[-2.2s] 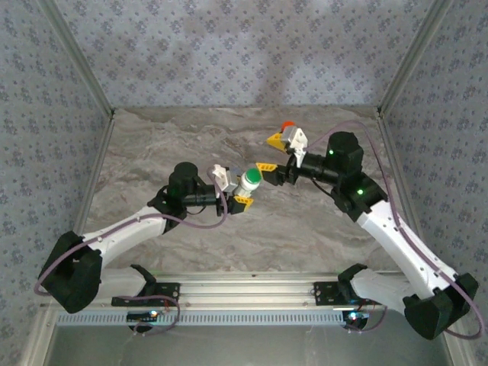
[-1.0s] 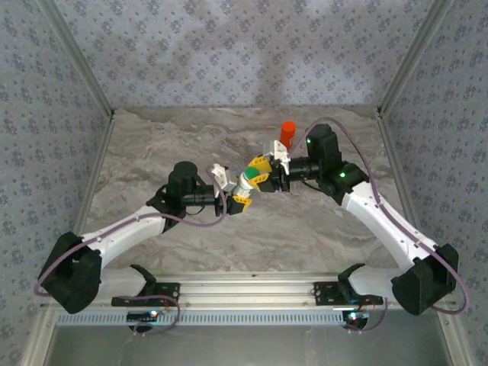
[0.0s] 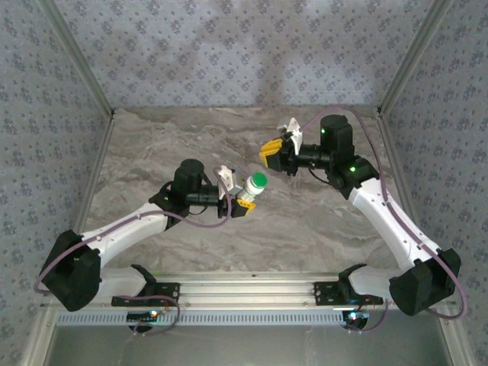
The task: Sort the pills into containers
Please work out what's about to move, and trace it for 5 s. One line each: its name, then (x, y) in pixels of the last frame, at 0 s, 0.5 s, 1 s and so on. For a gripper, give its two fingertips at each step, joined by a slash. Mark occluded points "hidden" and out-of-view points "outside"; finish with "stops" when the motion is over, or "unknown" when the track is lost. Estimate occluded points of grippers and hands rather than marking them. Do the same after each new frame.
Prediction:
white pill bottle with green lid: (252, 189) (252, 188) (251, 186) (251, 187) (249, 187) (244, 175) (237, 167) stops
robot's left gripper: (252, 191)/(254, 204) (252, 188)/(256, 200) (254, 188)/(257, 199) (254, 191)/(256, 203) (251, 191)/(254, 203) (241, 178)/(248, 189) (232, 168)/(241, 177) (229, 169)/(239, 178) (227, 170)/(236, 179) (227, 171)/(236, 181) (223, 166)/(238, 180)
robot's right gripper: (260, 156)/(262, 151) (253, 176)/(259, 155) (252, 175)/(254, 164) (257, 162)/(260, 154) (256, 160)/(263, 148) (261, 140)/(272, 134) (241, 151)/(257, 146) (231, 159)/(246, 156) (231, 163)/(240, 161) (234, 163)/(242, 162) (236, 160)/(244, 159)

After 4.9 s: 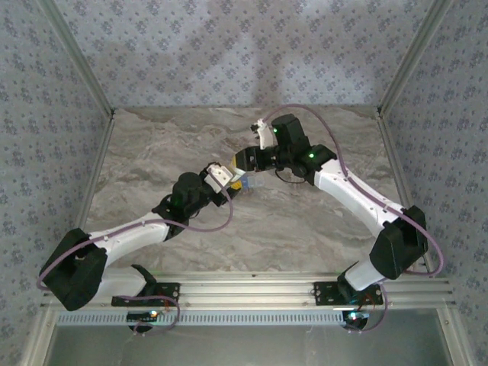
white pill bottle with green lid: (237, 172) (236, 167) (238, 172) (240, 178) (242, 183) (243, 183) (244, 184) (241, 178) (238, 171) (235, 168) (232, 165)
robot's left gripper: (225, 167)/(239, 181) (220, 162)/(237, 177) (224, 165)/(242, 186) (238, 173)/(248, 196) (242, 179)/(249, 202) (246, 184)/(249, 202) (248, 188)/(250, 201) (247, 183)/(250, 196) (236, 175)/(243, 186) (233, 170)/(241, 181) (231, 168)/(239, 179)
robot's right gripper: (235, 161)/(243, 160) (238, 155)/(245, 155) (247, 154)/(252, 151) (245, 170)/(247, 162) (244, 180)/(245, 171) (245, 182)/(245, 172) (244, 182)/(244, 173) (245, 176)/(247, 163) (262, 148)/(273, 135) (251, 151)/(265, 144) (242, 144)/(257, 135)

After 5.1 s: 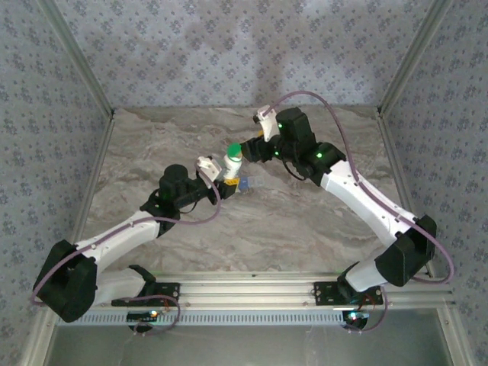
white pill bottle with green lid: (232, 164) (237, 171) (240, 176) (237, 175) (231, 172) (227, 174) (224, 177) (227, 180) (226, 181) stops
robot's left gripper: (230, 169)/(239, 179) (236, 177)/(244, 188) (237, 181)/(244, 192) (235, 179)/(243, 189) (227, 181)/(236, 189) (221, 183)/(231, 190) (217, 189)/(228, 194) (218, 193)/(229, 198) stops
robot's right gripper: (242, 145)/(258, 136) (245, 145)/(262, 135) (237, 152)/(253, 141) (241, 148)/(257, 139) (266, 149)/(282, 144) (260, 165)/(273, 162) (256, 171)/(267, 169) (253, 178)/(263, 176) (254, 186)/(264, 185) (263, 183)/(273, 182) (268, 177)/(278, 178)

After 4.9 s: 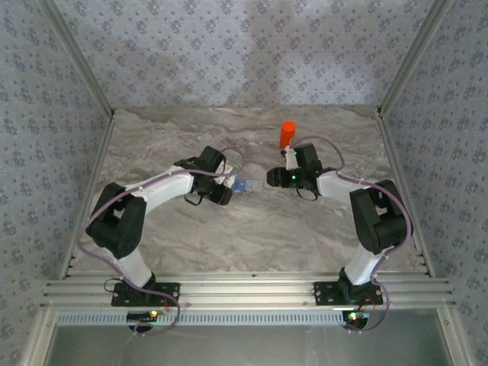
white pill bottle with green lid: (223, 181) (223, 183) (222, 184) (221, 185) (221, 185) (222, 185) (220, 185) (218, 185) (213, 183) stops
blue and clear pill organizer: (242, 185) (242, 185) (242, 185) (242, 186) (242, 187) (240, 187) (239, 187) (236, 185) (231, 183) stops
robot's left gripper: (216, 194)/(226, 199) (213, 197)/(224, 203) (214, 192)/(223, 199) (210, 191)/(218, 201) (209, 188)/(215, 199) (210, 186)/(214, 198) (206, 183)/(208, 195) (204, 181)/(205, 194) (199, 181)/(203, 193) (200, 185)/(205, 196) (202, 190)/(208, 200)
robot's right gripper: (268, 178)/(278, 178) (267, 177)/(276, 178) (265, 178)/(274, 179) (265, 177)/(274, 178) (264, 179)/(273, 180) (264, 180)/(273, 182) (263, 182)/(272, 183) (263, 183)/(271, 185) stops

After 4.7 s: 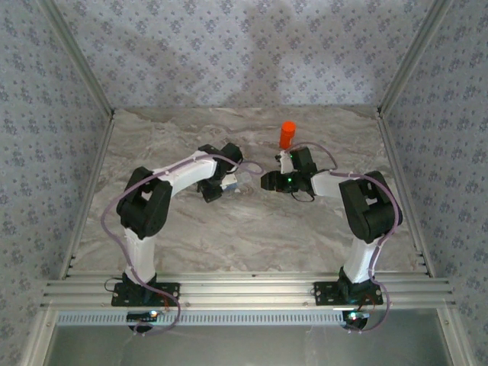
white pill bottle with green lid: (211, 184) (211, 183) (211, 183) (215, 174) (218, 167) (222, 170) (228, 172) (233, 174) (236, 169) (253, 158) (269, 156)
robot's left gripper: (202, 186)/(207, 197) (201, 191)/(207, 201) (199, 189)/(207, 198) (200, 183)/(209, 191) (217, 170)/(226, 180) (225, 171)/(233, 184) (233, 175)/(239, 188) (235, 177)/(241, 191) (233, 173)/(242, 192) (202, 157)/(227, 176) (154, 163)/(180, 155)
robot's right gripper: (260, 184)/(269, 185) (258, 186)/(266, 187) (256, 188)/(264, 188) (255, 188)/(264, 188) (251, 168)/(260, 164) (234, 173)/(240, 159) (226, 181)/(228, 164) (224, 187)/(225, 171) (225, 186)/(225, 172) (245, 155)/(254, 146) (263, 161)/(274, 156)

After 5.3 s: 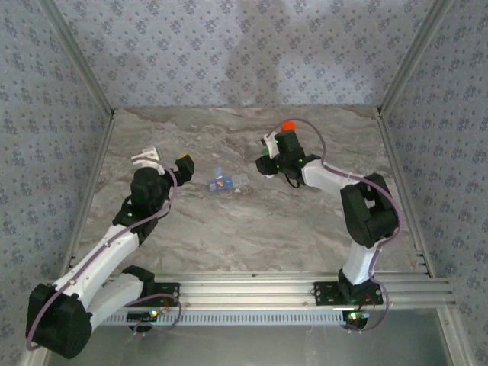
white pill bottle with green lid: (268, 163) (257, 151) (251, 147) (248, 149) (248, 150) (248, 150) (249, 151) stops
robot's left gripper: (161, 162)/(186, 155) (172, 161)/(196, 156) (171, 162)/(196, 157) (171, 162)/(196, 157) (173, 163)/(197, 158) (182, 152)/(204, 146) (216, 138)/(230, 132) (234, 146)/(244, 141) (234, 151)/(244, 145) (237, 147)/(245, 140) (241, 148)/(248, 142)
robot's right gripper: (260, 162)/(270, 158) (248, 144)/(258, 140) (244, 147)/(254, 143) (240, 147)/(250, 143) (239, 147)/(252, 142) (243, 136)/(258, 132) (250, 127)/(261, 126) (248, 133)/(257, 133) (249, 138)/(256, 137) stops

